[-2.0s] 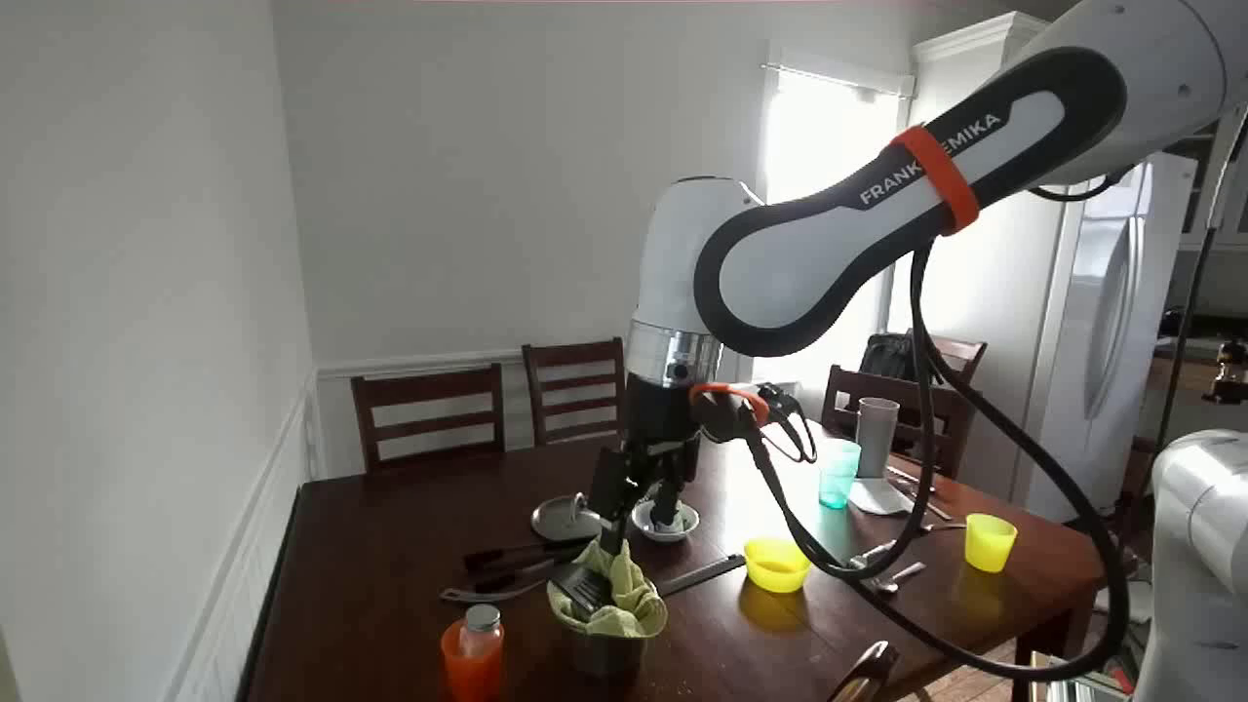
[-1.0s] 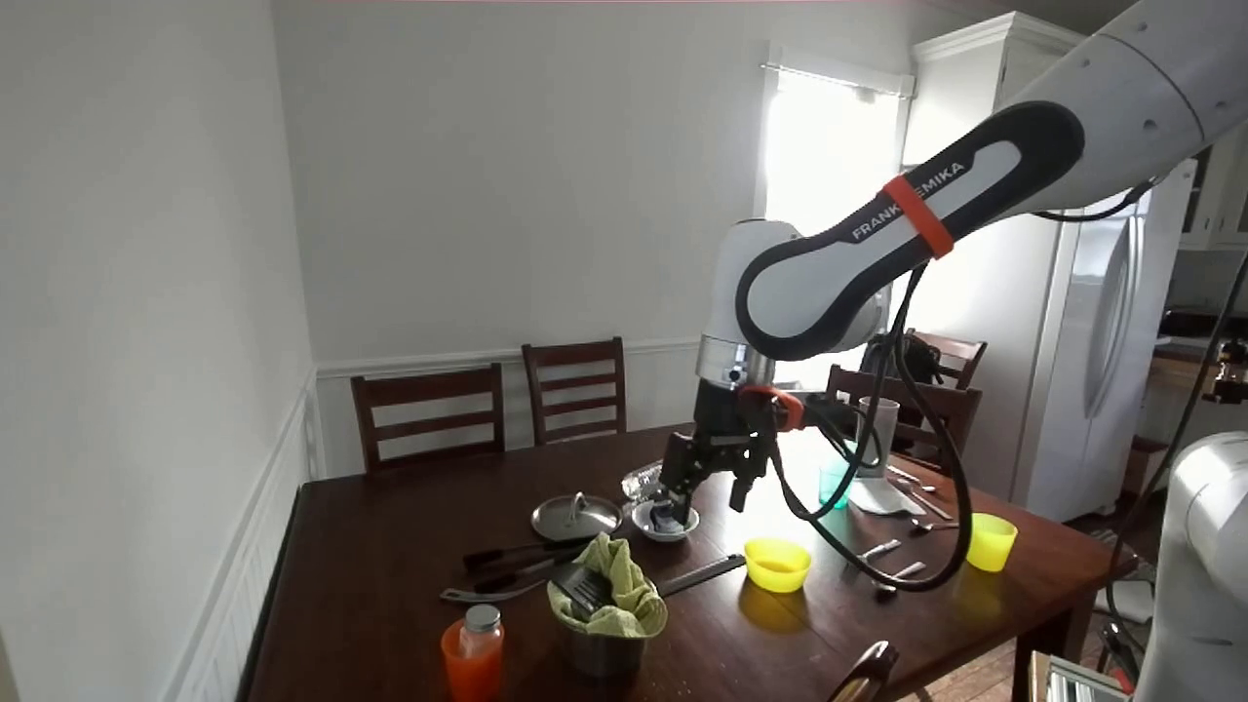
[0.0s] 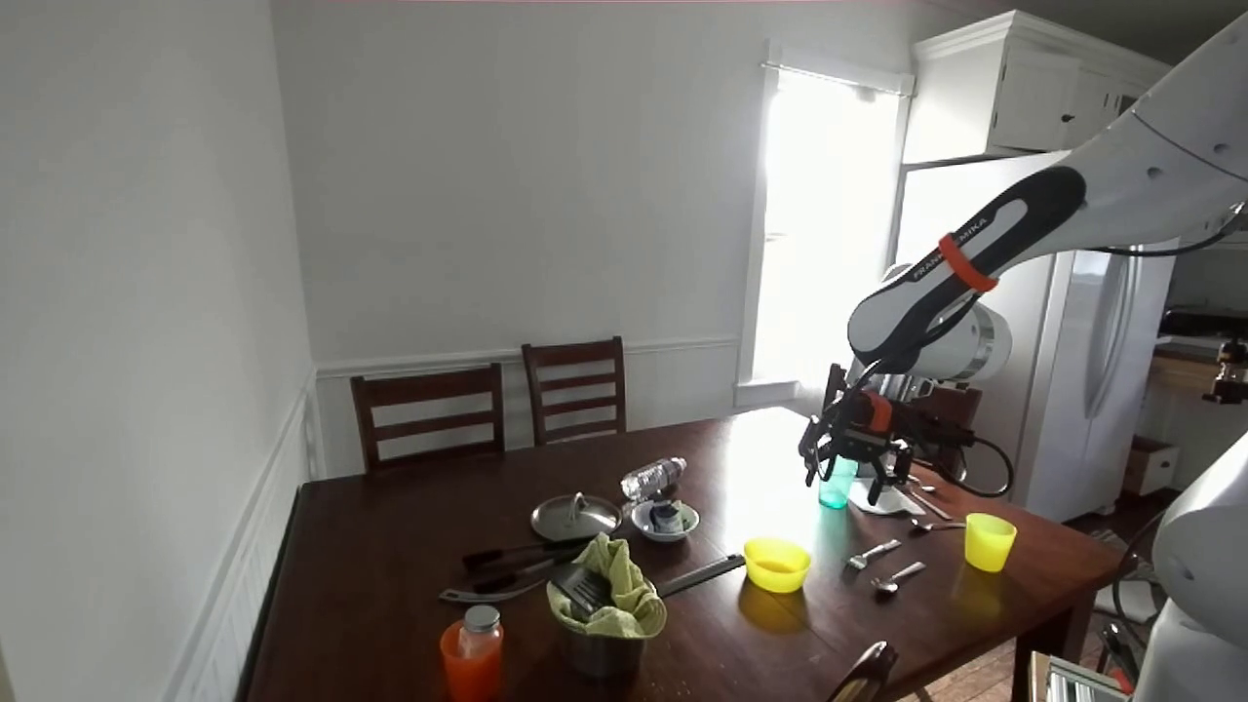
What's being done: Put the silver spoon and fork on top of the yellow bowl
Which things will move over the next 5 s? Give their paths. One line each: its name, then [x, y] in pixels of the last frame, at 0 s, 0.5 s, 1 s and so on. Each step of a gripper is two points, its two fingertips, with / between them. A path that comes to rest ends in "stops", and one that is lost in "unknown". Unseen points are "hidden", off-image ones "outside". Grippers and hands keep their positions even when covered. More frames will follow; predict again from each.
gripper: [867, 501]/[809, 485] [865, 502]/[807, 486] [927, 541]/[865, 520] [969, 556]/[909, 531] [968, 558]/[909, 533] [962, 562]/[906, 540] [948, 574]/[896, 552] [927, 581]/[885, 561] [906, 581]/[891, 574] [898, 577]/[893, 575] [902, 569]/[897, 567]

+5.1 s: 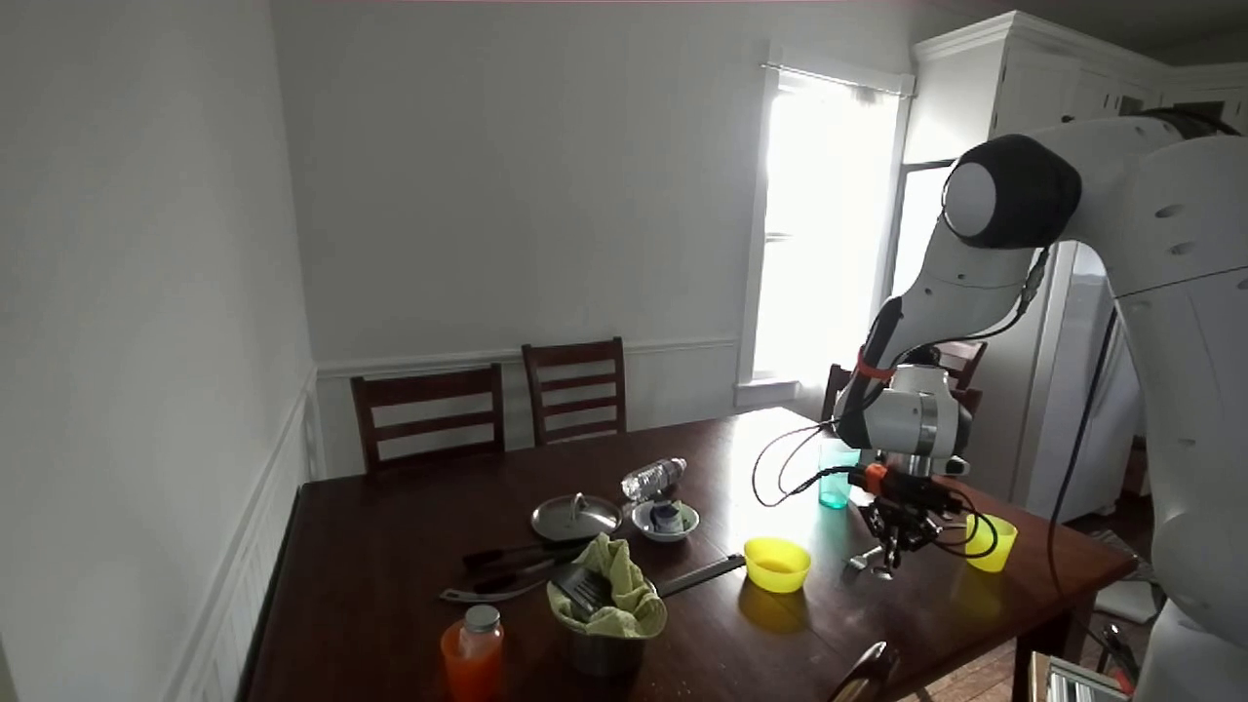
silver spoon: [893, 564] [849, 544] [808, 539] [791, 545] [788, 555] stops
gripper: [895, 565]/[890, 563] [852, 546]/[847, 544] [809, 541]/[805, 539] [796, 549]/[792, 546] [793, 558]/[789, 556] [788, 559]/[784, 557] [783, 559]/[779, 557] [794, 572]/[770, 559] [803, 570]/[760, 546] [800, 560]/[758, 536] [847, 538]/[802, 516]

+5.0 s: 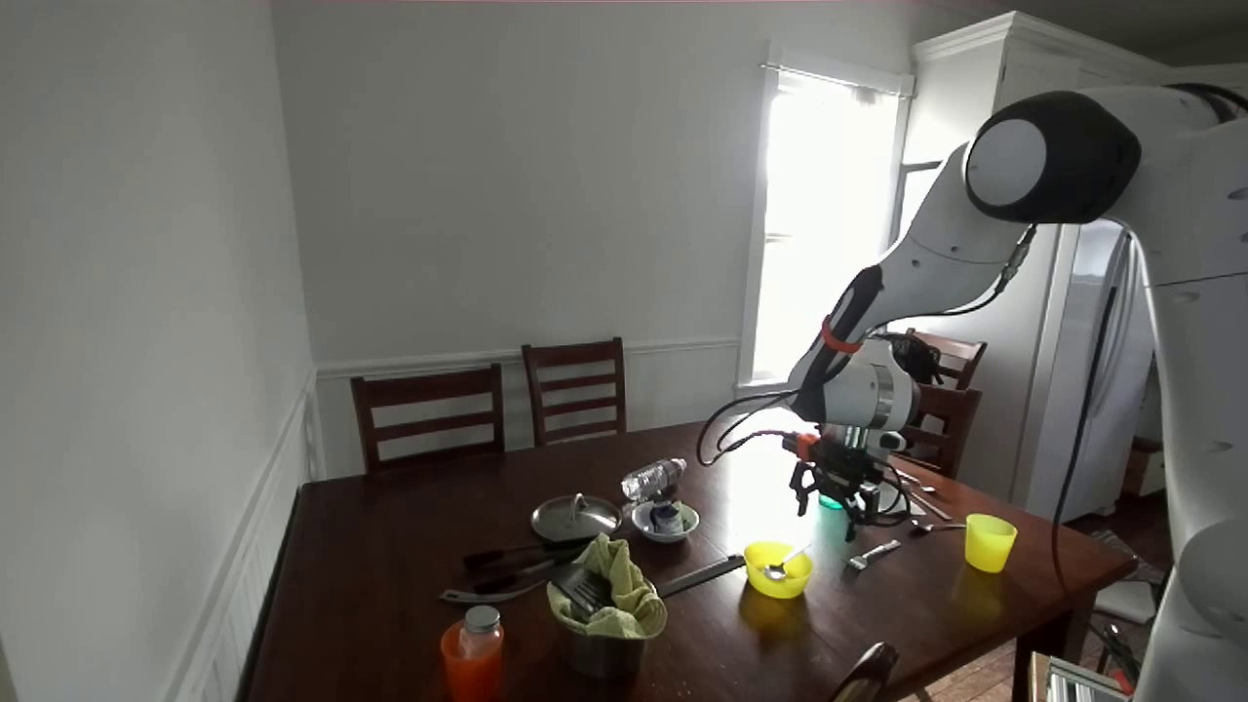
silver fork: [872, 554] [872, 554] [872, 554] [872, 554] [872, 554] [871, 554] [868, 553] [854, 537] [830, 515] [804, 509] [792, 515]
gripper: [847, 538]/[802, 516] [897, 532]/[851, 510] [908, 537]/[861, 517] [906, 542]/[860, 523] [895, 552]/[850, 535] [884, 558]/[853, 546] [870, 555]/[863, 552] [861, 544]/[856, 542] [831, 514]/[827, 513] [796, 513]/[792, 511] [793, 517]/[788, 515]

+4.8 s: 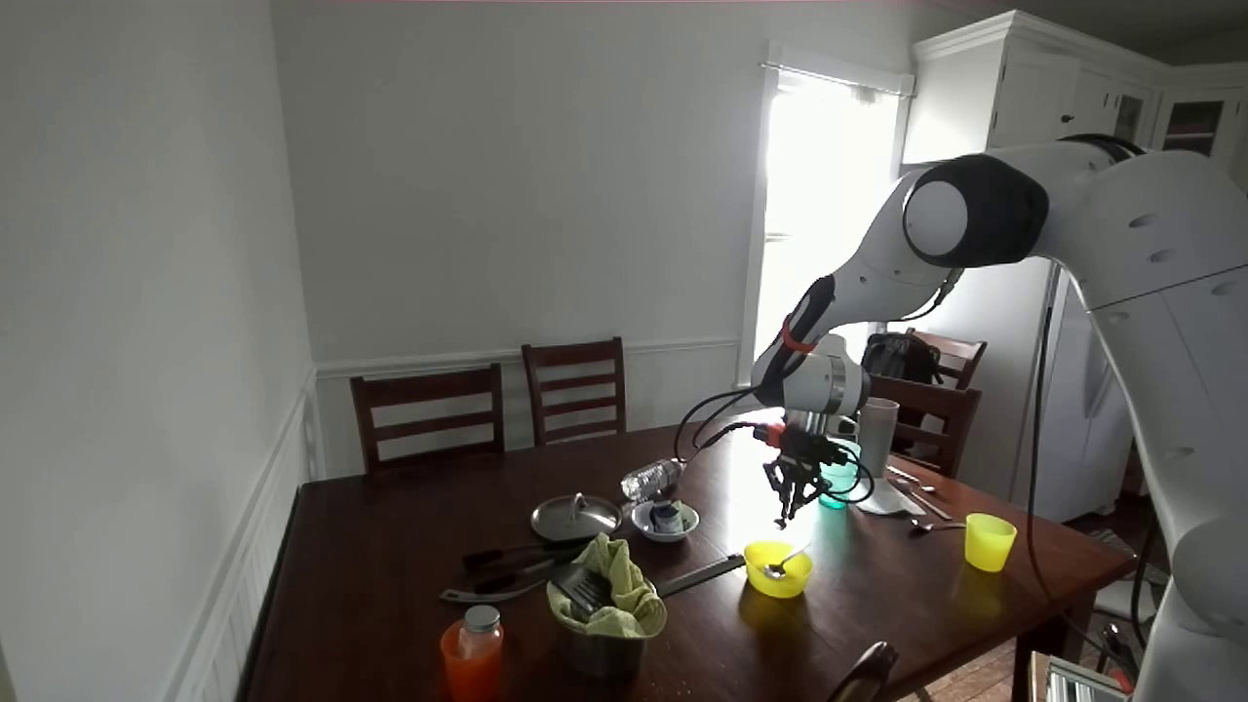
silver fork: [792, 515] [793, 515] [784, 519] [775, 526] [774, 533] [773, 540] [769, 540] [767, 546] stops
gripper: [791, 517]/[787, 515] [792, 517]/[788, 515] [785, 521]/[781, 519] [768, 528]/[763, 526] [770, 540]/[765, 539] [773, 544]/[768, 542] [768, 541]/[764, 540] [767, 546]/[763, 544] stops

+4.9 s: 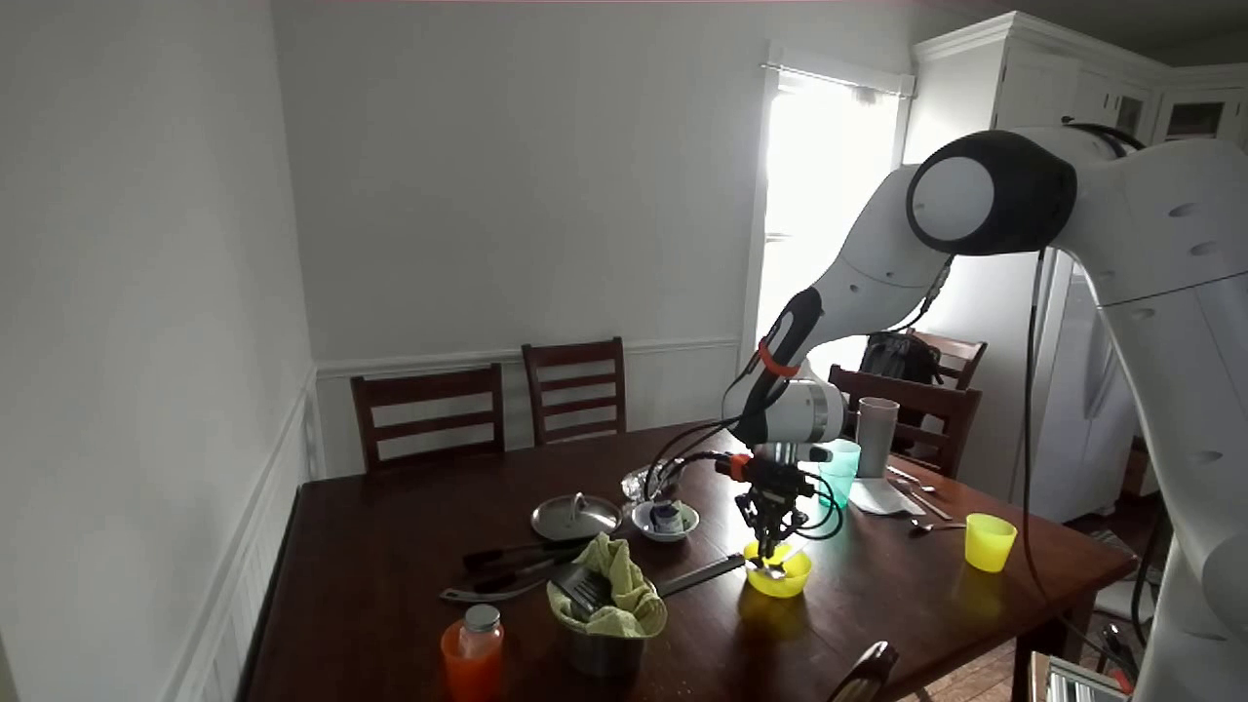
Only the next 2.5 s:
gripper: [768, 555]/[763, 553] [776, 557]/[756, 549] [786, 555]/[744, 538] [788, 530]/[739, 517] [799, 486]/[748, 486] [805, 471]/[760, 477]

